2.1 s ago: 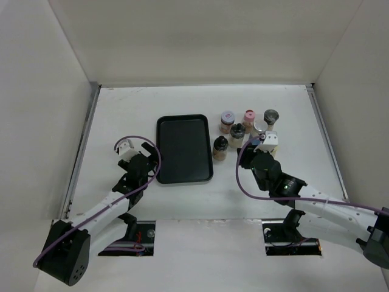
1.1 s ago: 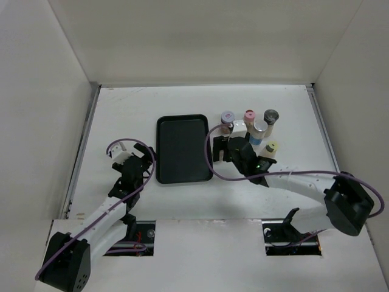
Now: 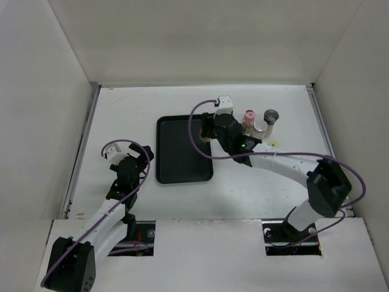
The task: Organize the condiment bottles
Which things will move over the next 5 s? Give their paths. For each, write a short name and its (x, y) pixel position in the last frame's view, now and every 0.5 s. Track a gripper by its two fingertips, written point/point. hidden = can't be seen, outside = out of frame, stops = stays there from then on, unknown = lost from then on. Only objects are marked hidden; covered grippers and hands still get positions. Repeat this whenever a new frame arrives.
black-capped brown spice jar: (206, 130) (171, 125) (169, 126) stops
black-capped pale spice jar: (236, 136) (236, 136) (236, 136) (236, 136) (236, 136) (235, 135) (228, 134) (198, 126) (185, 125) stops
robot's right gripper: (201, 124)/(215, 122) (165, 120)/(178, 117) (158, 122)/(175, 118) (203, 112)/(212, 111) (227, 129)/(246, 130) (228, 129)/(246, 130) (228, 128)/(243, 129) (188, 118)/(202, 116) (176, 120)/(191, 117) (195, 109)/(209, 108) (218, 113)/(236, 114)

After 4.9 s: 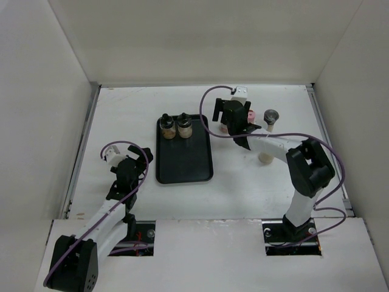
white-lidded sauce jar: (227, 122) (227, 122) (226, 122) (214, 121) (198, 126) stops
silver-lidded bottle with blue label: (258, 133) (258, 133) (258, 133) (258, 133) (258, 133) (258, 133) (258, 133) (258, 133) (247, 130) (182, 140) (169, 141)
robot's right gripper: (217, 110)/(236, 112) (220, 114)/(236, 116) (221, 115)/(234, 116) (208, 113)/(222, 113) (191, 119)/(205, 118) (192, 112)/(210, 112) (253, 107)/(271, 112) (250, 124)/(270, 128) (244, 126)/(258, 127) (176, 135)/(189, 131) (159, 137)/(175, 130)

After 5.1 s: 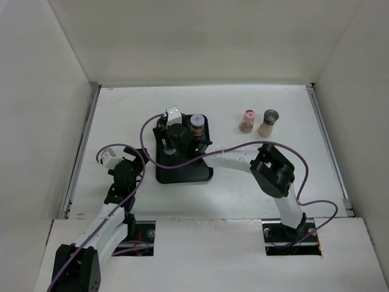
yellow-capped shaker: hidden (269, 152) (269, 152) (268, 152) (245, 150) (204, 153) (175, 167) (168, 170) stops
robot's right gripper: (158, 137)/(176, 130) (219, 117)/(224, 117) (270, 139)/(289, 149) (265, 143)/(279, 150) (252, 143)/(264, 147) (184, 151)/(196, 148) (157, 169)/(175, 160) (212, 123)/(222, 123) (263, 105)/(283, 112) (262, 112)/(279, 118) (269, 114)/(284, 120)

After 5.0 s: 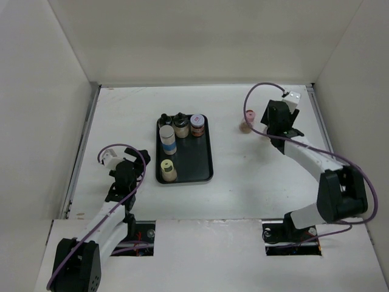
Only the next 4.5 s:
gray-topped grinder: (269, 123) (221, 128) (188, 141) stops
pink-capped shaker: (247, 121) hidden (247, 121) (247, 121) (247, 121) (247, 121) (224, 138) (197, 159) (194, 164) (194, 164)
robot's right gripper: (269, 114)/(284, 119) (209, 123)/(224, 122) (179, 134)/(193, 131) (182, 131)/(201, 127) (242, 106)/(261, 111) (245, 112)/(255, 113) (218, 128)/(229, 127) (189, 156)/(200, 153) (196, 142)/(217, 137) (227, 138)/(247, 142)

